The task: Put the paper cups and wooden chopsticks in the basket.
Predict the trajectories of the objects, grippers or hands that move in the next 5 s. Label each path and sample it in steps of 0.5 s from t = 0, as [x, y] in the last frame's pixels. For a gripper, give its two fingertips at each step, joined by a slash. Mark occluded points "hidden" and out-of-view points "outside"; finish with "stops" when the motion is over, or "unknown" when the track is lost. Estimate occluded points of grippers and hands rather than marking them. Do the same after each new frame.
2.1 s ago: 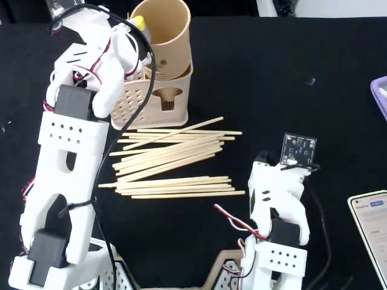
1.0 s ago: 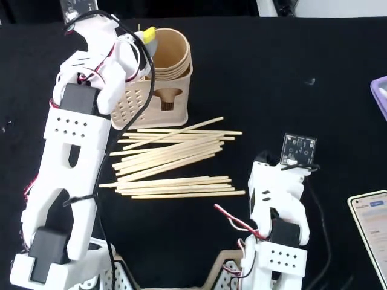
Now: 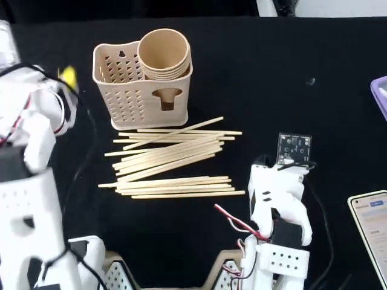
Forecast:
wooden chopstick: [172, 182] [172, 182] [172, 182] [172, 182] [172, 183] [179, 186] [191, 180] [204, 166] [198, 156] [181, 149] [166, 137]
wooden chopstick: [175, 185] [175, 185] [175, 185] [175, 185] [173, 186] [178, 187] [189, 180] [202, 167] [198, 158] [181, 152] [166, 140]
wooden chopstick: [173, 188] [173, 188] [173, 188] [173, 188] [171, 189] [171, 190] [183, 182] [202, 169] [200, 160] [184, 154] [172, 154]
wooden chopstick: [178, 192] [178, 192] [178, 192] [178, 192] [172, 193] [168, 191] stops
wooden chopstick: [174, 134] [174, 134] [174, 134] [174, 134] [174, 134] [174, 134] [174, 133] [174, 133] [185, 131] [205, 130] [221, 129]
left gripper: [70, 69]/[41, 75] [77, 109]/[55, 111] [84, 148]/[69, 147] [87, 164]/[76, 163] stops
right gripper: [261, 157]/[266, 156] [234, 170]/[240, 163] [207, 183]/[214, 170] [197, 191]/[203, 177] [195, 195]/[199, 185] [196, 196]/[199, 190] [203, 188]/[206, 182] [212, 174]/[216, 168] [211, 167]/[215, 160] [203, 164]/[207, 157] [193, 156]/[198, 150]

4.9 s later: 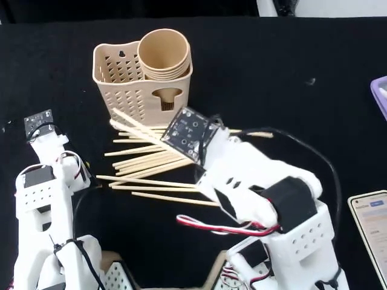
wooden chopstick: [167, 144] [161, 111] [155, 78] [148, 45] [120, 43] [109, 38] [107, 40] [107, 49] [128, 128] [164, 173] [167, 177]
wooden chopstick: [168, 147] [160, 114] [152, 81] [144, 48] [117, 45] [107, 39] [105, 42] [103, 53] [128, 134] [163, 175] [156, 192]
wooden chopstick: [171, 150] [176, 169] [182, 189] [187, 208] stops
left gripper: [87, 164]/[76, 163] [87, 164]/[76, 163] [87, 164]/[76, 163] [87, 164]/[76, 163] [86, 165]/[75, 163] [84, 165]/[73, 164] [81, 166]/[70, 166] [81, 166]/[70, 166] [79, 163]/[68, 163] stops
right gripper: [196, 162]/[200, 155] [184, 134]/[189, 128] [172, 106]/[179, 101] [160, 77]/[168, 74] [125, 62]/[134, 58] [108, 47]/[116, 42] [107, 48]/[115, 44] [124, 79]/[132, 73] [152, 147]/[157, 140] [184, 182]/[188, 176] [181, 190]/[193, 169]

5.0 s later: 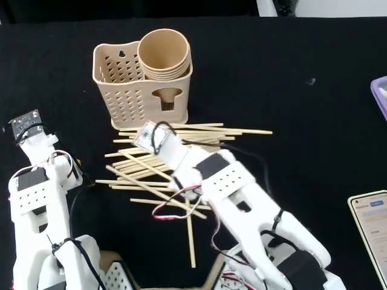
wooden chopstick: [167, 177] [161, 185] [155, 193] [150, 199] [151, 198] [151, 197] [153, 194] [157, 188] [168, 182] [173, 182] [167, 190]
wooden chopstick: [156, 192] [152, 206] [147, 219] [144, 229] [142, 222] [141, 215] [141, 215] [145, 220] stops
wooden chopstick: [187, 208] [187, 209] [186, 209] [186, 210] [189, 214] [193, 217] [196, 219] stops
wooden chopstick: [187, 206] [187, 208] [187, 211] [186, 214] [186, 218] [185, 222] [185, 226] [186, 230] stops
right gripper: [181, 190]/[193, 169] [172, 202]/[183, 179] [163, 213]/[173, 189] [156, 221]/[164, 197] [156, 216]/[163, 196] [156, 211]/[162, 195] [160, 206]/[166, 193] [169, 199]/[175, 188] [176, 197]/[184, 182] [176, 220]/[186, 200] [188, 216]/[199, 194]

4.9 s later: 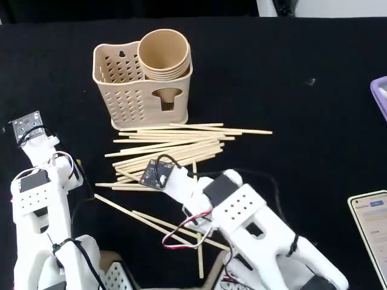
wooden chopstick: [167, 190] [166, 190] [165, 191] [163, 192] [162, 193] [164, 193] [168, 188] [172, 183] [175, 179] stops
wooden chopstick: [198, 218] [198, 217] [195, 214] [192, 211] [180, 210] [160, 206] [174, 207] [189, 207] [197, 209] [197, 212] [197, 214]
left gripper: [79, 162]/[68, 163] [79, 162]/[68, 163] [79, 162]/[68, 163] [79, 162]/[68, 163] [79, 162]/[68, 163] [79, 162]/[68, 163] [79, 162]/[68, 163] [79, 162]/[68, 163] [70, 164]/[60, 166] [50, 169]/[40, 173] [34, 174]/[24, 179]
right gripper: [189, 216]/[200, 195] [186, 213]/[197, 193] [185, 212]/[193, 198] [184, 212]/[189, 203] [180, 218]/[185, 208] [181, 217]/[187, 207] [187, 210]/[194, 198] [194, 204]/[202, 188] [192, 207]/[201, 188] [178, 224]/[187, 203] [167, 237]/[175, 213]

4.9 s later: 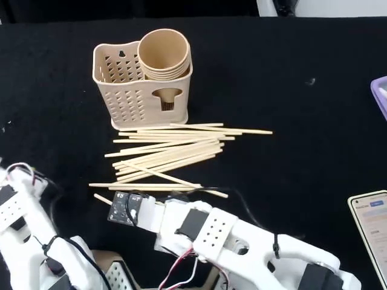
wooden chopstick: [175, 179] [175, 179] [174, 179] [172, 178] [172, 179] [172, 184] [169, 183] [166, 178] [146, 112] [126, 47] [113, 31]
wooden chopstick: [146, 222] [145, 218] [146, 211] [152, 192] [151, 201] [151, 209] stops
wooden chopstick: [197, 214] [196, 213] [194, 210] [189, 197] [186, 193] [177, 189] [168, 182] [161, 175] [144, 113] [127, 50] [115, 36]
wooden chopstick: [164, 189] [164, 189] [164, 189] [164, 189] [164, 189] [164, 192] [163, 195] stops
wooden chopstick: [187, 228] [187, 225] [190, 219] [201, 204] [197, 204] [195, 212] [195, 216] stops
right gripper: [167, 239]/[176, 214] [166, 230]/[174, 209] [168, 217]/[174, 201] [179, 191]/[183, 182] [178, 191]/[184, 179] [182, 195]/[187, 184] [185, 192]/[189, 185] [186, 187]/[190, 181] [155, 116]/[162, 111] [124, 45]/[134, 41] [109, 27]/[121, 25]

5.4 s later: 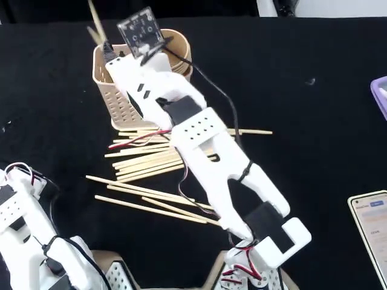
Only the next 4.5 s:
wooden chopstick: [140, 188] [140, 188] [140, 188] [140, 190] [140, 192] [146, 184] [149, 176] stops
wooden chopstick: [107, 45] [111, 60] [113, 68] stops
wooden chopstick: [151, 209] [151, 209] [151, 209] [151, 209] [153, 205] [162, 187] [166, 172] [161, 187] [155, 205] [151, 215]
wooden chopstick: [109, 53] [110, 65] [111, 72] stops
wooden chopstick: [162, 198] [162, 198] [162, 198] [162, 198] [163, 199] [169, 187] [173, 174] [174, 192] [174, 213] [172, 223]
wooden chopstick: [195, 216] [195, 216] [195, 216] [194, 216] [194, 213] [199, 201] [204, 191] [208, 199] [208, 205] [206, 208]
right gripper: [106, 42]/[118, 41] [139, 113]/[151, 102] [164, 175]/[176, 156] [175, 214]/[184, 193] [170, 212]/[175, 196] [179, 193]/[183, 185] [185, 182]/[189, 175] [189, 195]/[195, 184] [181, 207]/[191, 188] [164, 222]/[174, 198]

